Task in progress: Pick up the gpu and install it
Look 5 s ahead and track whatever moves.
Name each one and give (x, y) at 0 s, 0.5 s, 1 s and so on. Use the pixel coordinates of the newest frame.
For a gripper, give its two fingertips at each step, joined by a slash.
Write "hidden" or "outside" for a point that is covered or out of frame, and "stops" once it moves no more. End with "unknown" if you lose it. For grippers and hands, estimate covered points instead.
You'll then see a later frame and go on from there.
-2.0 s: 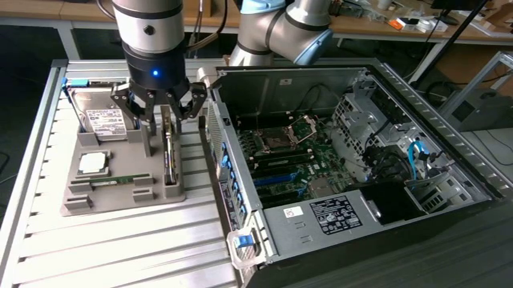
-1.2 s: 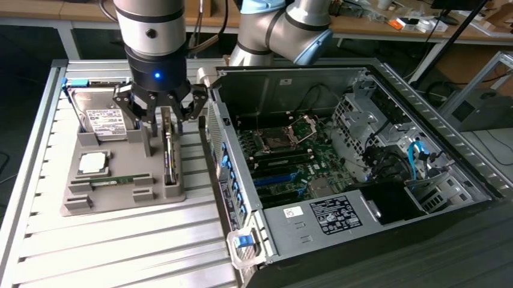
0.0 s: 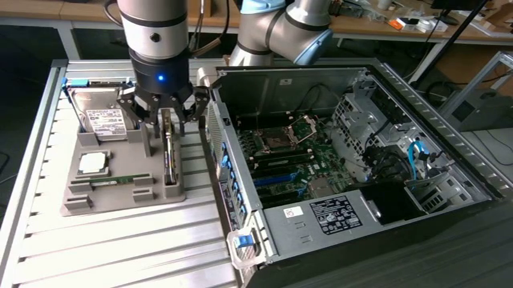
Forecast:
gripper: (181, 132)/(159, 133) (182, 132)/(160, 133) (182, 132)/(160, 134) (182, 131)/(160, 133) (180, 132)/(159, 133) (180, 133)/(159, 134) (180, 135)/(159, 136) (180, 137)/(159, 138) (179, 140)/(159, 141) (178, 142)/(158, 143) (178, 144)/(158, 145)

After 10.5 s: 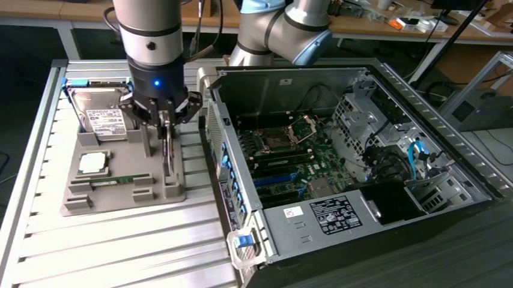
graphics card: (168, 139) (167, 137) (166, 134) (166, 130) (166, 127) (166, 125) (165, 123) (165, 121) (165, 118) (164, 116) (164, 113)
gripper: (171, 134)/(162, 134) (171, 132)/(162, 132) (171, 129)/(161, 129) (171, 124)/(161, 125) (171, 122)/(161, 123) (170, 120)/(160, 120) (170, 118)/(160, 118) (170, 116)/(160, 116) (170, 113)/(160, 113) (170, 111)/(159, 111) (170, 108)/(159, 109)

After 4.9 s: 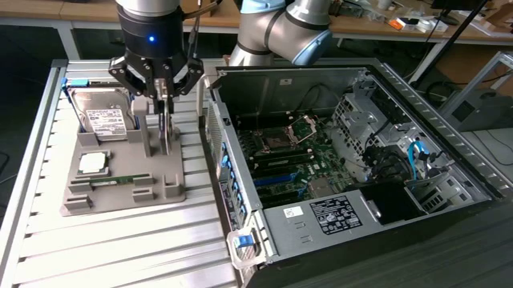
graphics card: (164, 114) (164, 111) (164, 108) (164, 106) (163, 103) (163, 100) (163, 97) (162, 94) (162, 91) (161, 88) (161, 84)
gripper: (170, 109)/(159, 109) (169, 106)/(159, 106) (169, 104)/(159, 104) (169, 101)/(158, 102) (169, 99)/(158, 99) (169, 95)/(158, 96) (168, 91)/(157, 91) (168, 88)/(157, 88) (168, 85)/(156, 85) (167, 80)/(156, 80) (167, 76)/(155, 76)

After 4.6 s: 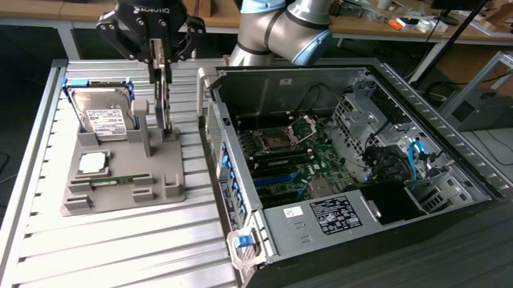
graphics card: (161, 87) (161, 84) (160, 81) (160, 80) (161, 81) (162, 84) (169, 86) (178, 87) (186, 88) (195, 88) (203, 88)
gripper: (167, 79)/(156, 79) (167, 75)/(155, 75) (167, 72)/(155, 72) (167, 71)/(155, 71) (167, 71)/(155, 71) (168, 75)/(156, 75) (173, 78)/(161, 78) (181, 78)/(170, 78) (192, 78)/(181, 78) (200, 79)/(189, 79) (208, 79)/(196, 79)

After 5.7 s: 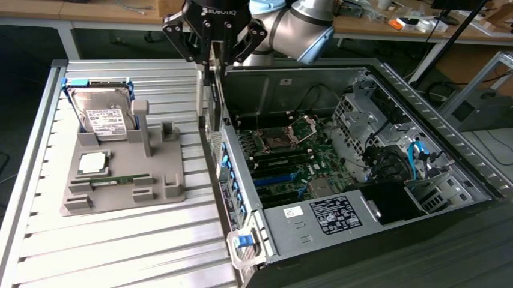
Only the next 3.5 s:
graphics card: (215, 89) (224, 90) (232, 90) (239, 91) (246, 91) (253, 92) (260, 92) (268, 93)
gripper: (218, 81)/(207, 81) (225, 81)/(214, 81) (234, 82)/(223, 82) (242, 83)/(231, 83) (248, 83)/(238, 83) (254, 83)/(243, 83) (260, 84)/(250, 84) (268, 84)/(258, 84)

